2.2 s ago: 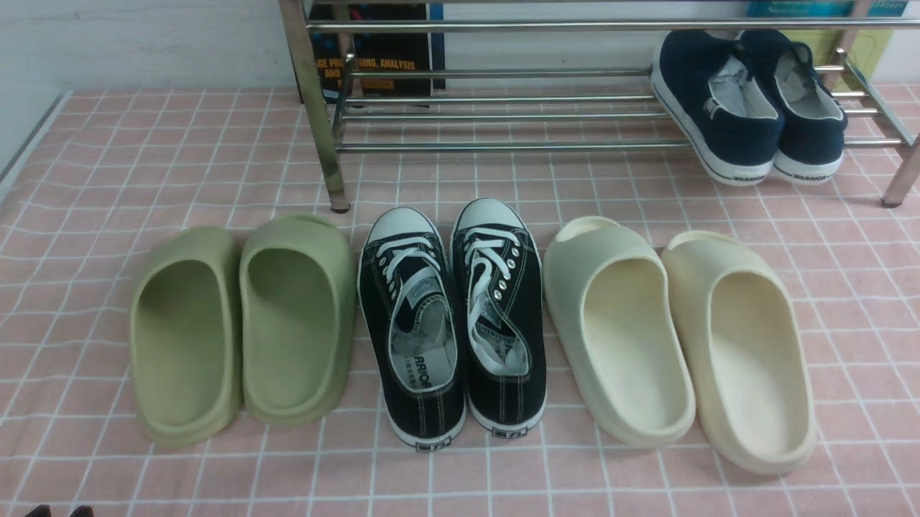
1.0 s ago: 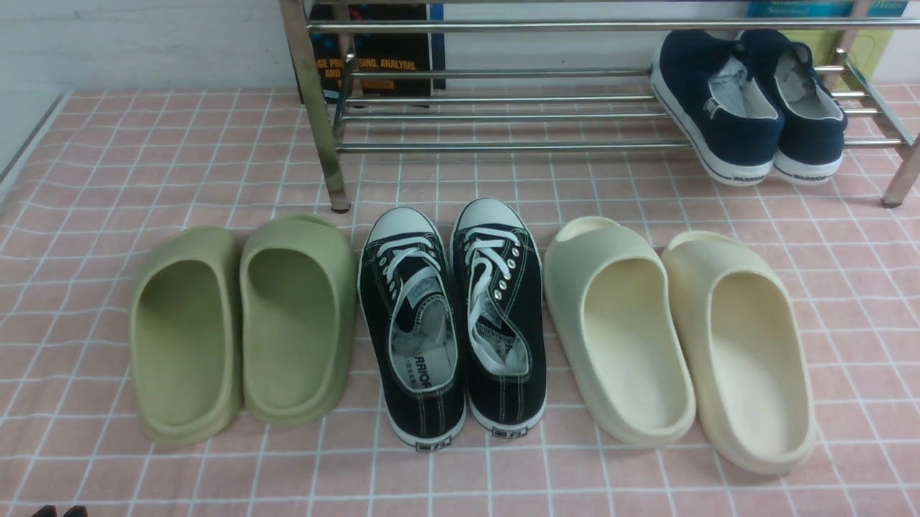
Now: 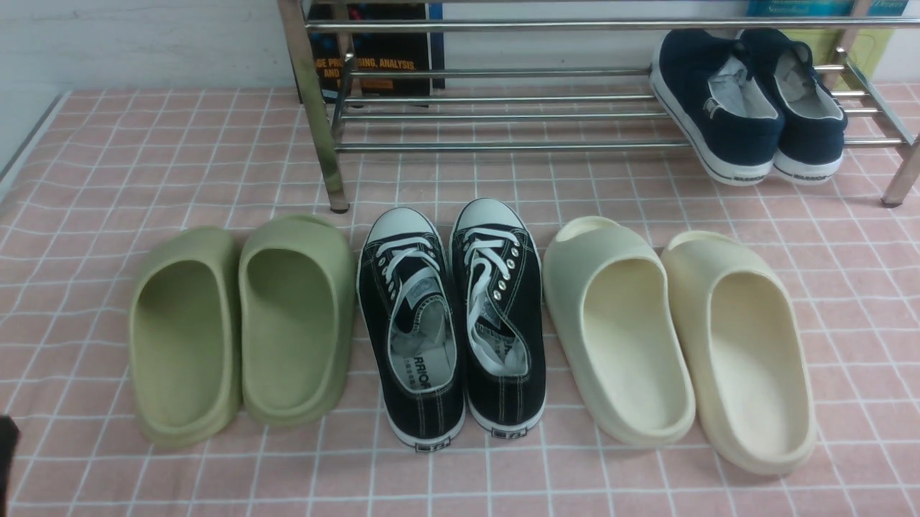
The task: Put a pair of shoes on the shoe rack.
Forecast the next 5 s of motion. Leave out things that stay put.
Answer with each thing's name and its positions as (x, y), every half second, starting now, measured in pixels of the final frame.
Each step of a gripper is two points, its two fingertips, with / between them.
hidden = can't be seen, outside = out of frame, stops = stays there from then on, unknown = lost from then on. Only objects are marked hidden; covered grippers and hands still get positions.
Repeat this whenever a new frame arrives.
black canvas sneaker: (414, 327) (414, 327) (414, 327) (414, 327) (414, 327) (410, 324) (396, 278) (414, 149) (463, 126) (446, 115) (440, 118)
robot's left gripper: (22, 436)/(24, 436) outside outside (185, 289)/(187, 288) (376, 287)/(392, 291) (401, 316)/(448, 328) (396, 237)/(398, 237) (409, 123)/(412, 123) (459, 100)/(462, 100) (427, 77)/(452, 73) (394, 69)/(419, 72)

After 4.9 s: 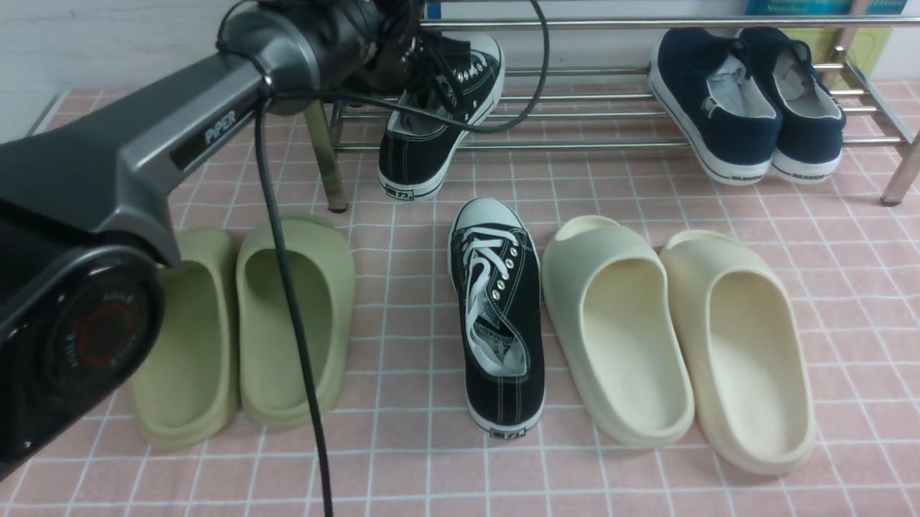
black canvas sneaker: (499, 317) (499, 317) (499, 317) (499, 317) (499, 317) (500, 318) (509, 305) (560, 202) (540, 120) (539, 109) (538, 112)
robot's left gripper: (409, 65)/(441, 65) (394, 156)/(394, 156) (431, 149)/(431, 149) (445, 115)/(447, 116) (460, 248)/(463, 248) (462, 307)/(518, 315) (501, 334)/(506, 335) (537, 198)/(539, 198) (533, 102)/(535, 102) (540, 108)/(541, 107) (541, 98)/(543, 97)

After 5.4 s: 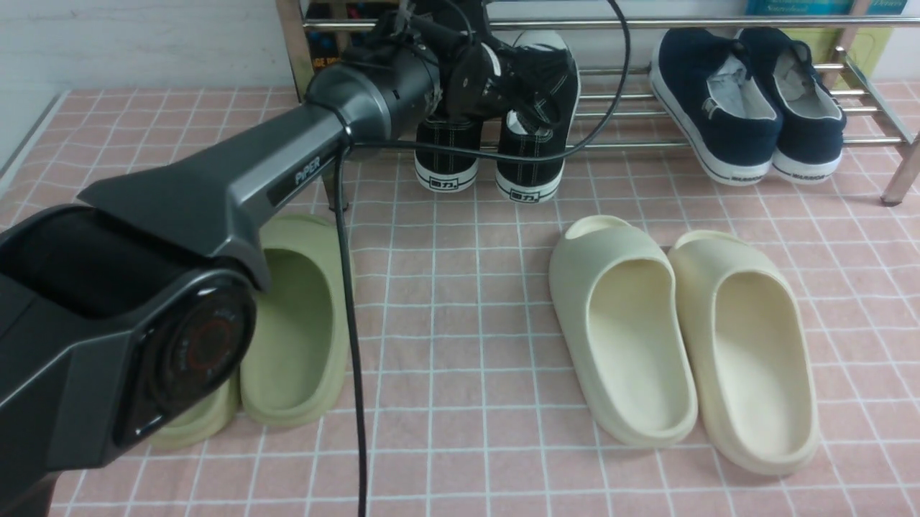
robot's left gripper: (537, 84)/(557, 79) (515, 51)/(536, 54) (556, 180)/(556, 180) (563, 144)/(563, 144) (469, 158)/(470, 158) (486, 154)/(488, 155) outside (257, 201)/(260, 202) (122, 388)/(126, 389) (75, 395)/(81, 397) (54, 455)/(61, 456)

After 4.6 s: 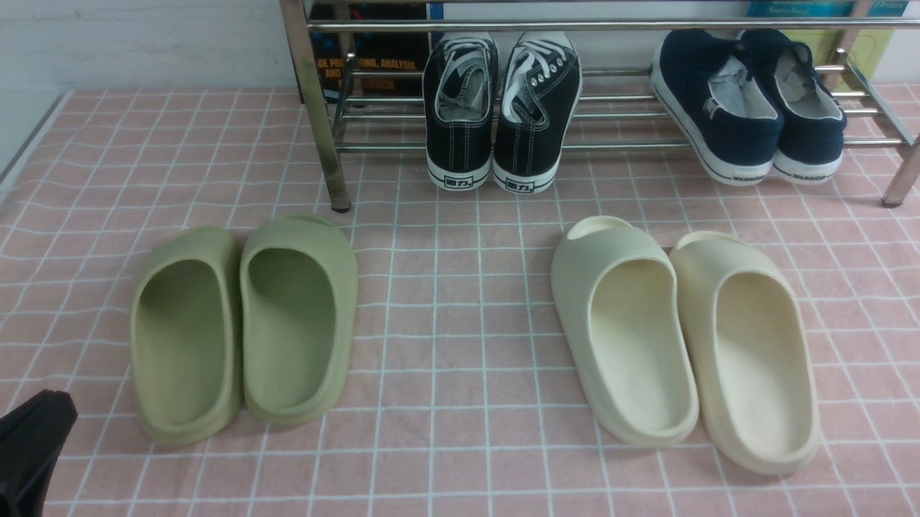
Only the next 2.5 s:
robot's left gripper: (72, 393)/(79, 395) (78, 497)/(84, 497) (83, 510)/(92, 512) stops

